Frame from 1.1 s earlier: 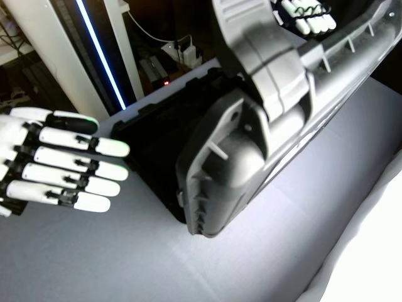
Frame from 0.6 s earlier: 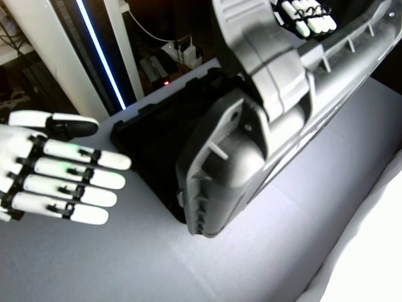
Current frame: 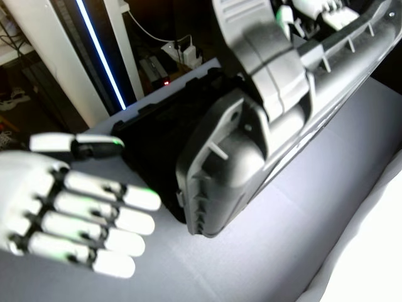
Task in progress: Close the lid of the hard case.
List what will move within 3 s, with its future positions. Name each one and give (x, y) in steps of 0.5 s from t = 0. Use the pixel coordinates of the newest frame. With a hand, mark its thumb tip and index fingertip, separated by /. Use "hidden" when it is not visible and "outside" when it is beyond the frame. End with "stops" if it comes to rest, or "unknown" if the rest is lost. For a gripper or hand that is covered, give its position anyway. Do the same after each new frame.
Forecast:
black hard case: (251, 115) (251, 115) (249, 113) (229, 109) (203, 109) (201, 119) (201, 130)
left robot hand: (123, 146)/(160, 202) (160, 173)/(211, 254) (179, 163)/(245, 240) (156, 146)/(232, 200) (123, 132)/(204, 158) (116, 136)/(180, 169) (109, 143)/(150, 183)
right robot hand: (288, 41)/(336, 43) (302, 65)/(367, 88) (307, 69)/(375, 100) (294, 52)/(349, 92) (275, 35)/(321, 80) (265, 41)/(312, 71) (256, 51)/(307, 56)

